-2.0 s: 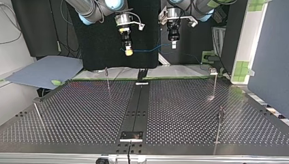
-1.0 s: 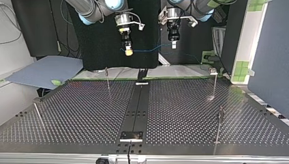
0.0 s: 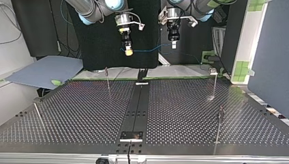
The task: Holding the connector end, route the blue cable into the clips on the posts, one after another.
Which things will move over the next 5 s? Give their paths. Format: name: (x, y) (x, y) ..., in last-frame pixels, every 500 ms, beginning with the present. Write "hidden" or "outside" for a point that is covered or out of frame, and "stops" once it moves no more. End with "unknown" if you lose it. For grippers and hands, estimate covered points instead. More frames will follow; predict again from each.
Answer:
blue cable: (163, 45) (163, 44) (164, 44) (165, 43) (166, 44) (167, 44) (171, 51) (176, 59) (183, 65) (192, 69) (202, 78)
robot's left gripper: (174, 47) (174, 47) (174, 47) (177, 43) (177, 43) (177, 44) (181, 49) (187, 62) (197, 72) (210, 73) (216, 85)
robot's right gripper: (129, 52) (129, 49) (129, 49) (129, 47) (129, 47) (132, 56) (136, 63) (138, 66) (142, 71) (154, 72) (162, 77)

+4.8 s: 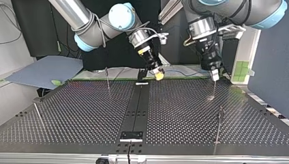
blue cable: (198, 72) (206, 84) (210, 89) (214, 95) (217, 99) (217, 101) (218, 102) (219, 104) (220, 105) (221, 107) (221, 109)
robot's left gripper: (216, 78) (225, 91) (235, 97) (236, 102) (239, 109) (236, 112) (237, 114) (238, 117) (240, 119) (240, 123) (240, 125)
robot's right gripper: (159, 74) (163, 82) (166, 95) (172, 101) (171, 101) (173, 104) (173, 103) (175, 105) (175, 107) (176, 112) (170, 116)

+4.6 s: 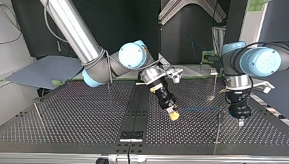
blue cable: (221, 108) (220, 110) (219, 112) (217, 113) (217, 113) (217, 113) (217, 113) (216, 111) stops
robot's left gripper: (241, 124) (242, 128) (241, 132) (241, 134) (240, 134) (242, 131) (241, 124) (235, 112) (226, 97) (228, 93) (214, 97)
robot's right gripper: (175, 113) (167, 118) (162, 122) (155, 127) (155, 126) (156, 126) (156, 125) (158, 123) (159, 122) (159, 121) (157, 120)

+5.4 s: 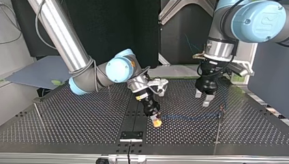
blue cable: (215, 110) (215, 110) (215, 110) (215, 110) (215, 110) (215, 110) (214, 109) (214, 108) (212, 106) (209, 104) (208, 102)
robot's left gripper: (202, 100) (199, 107) (196, 115) (197, 117) (200, 121) (202, 121) (201, 120) (194, 116) (177, 104) (170, 93) (167, 86)
robot's right gripper: (158, 120) (158, 120) (158, 120) (158, 120) (157, 120) (156, 120) (156, 120) (154, 117) (148, 106) (146, 95) (142, 87)

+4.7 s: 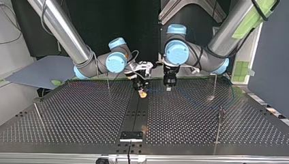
blue cable: (209, 103) (207, 102) (204, 101) (201, 99) (198, 99) (196, 98) (194, 97) (192, 95) (190, 94) (188, 92) (185, 90)
robot's left gripper: (169, 89) (166, 85) (163, 79) (158, 75) (150, 70) (147, 66) (142, 62) (139, 57) (132, 60) (124, 54) (121, 56)
robot's right gripper: (144, 92) (140, 84) (136, 77) (132, 70) (127, 64) (123, 63) (119, 58) (115, 58) (109, 58) (101, 59) (98, 59)

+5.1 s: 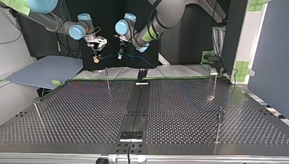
blue cable: (185, 90) (183, 90) (181, 90) (179, 90) (179, 89) (178, 89) (177, 90) stops
robot's left gripper: (120, 58) (113, 62) (112, 63) (112, 64) (113, 64) (110, 66) (111, 69) (112, 70) stops
robot's right gripper: (98, 59) (93, 59) (93, 62) (93, 62) (92, 63) (89, 65) (88, 68) (87, 69) (90, 71) (87, 74) (85, 75)

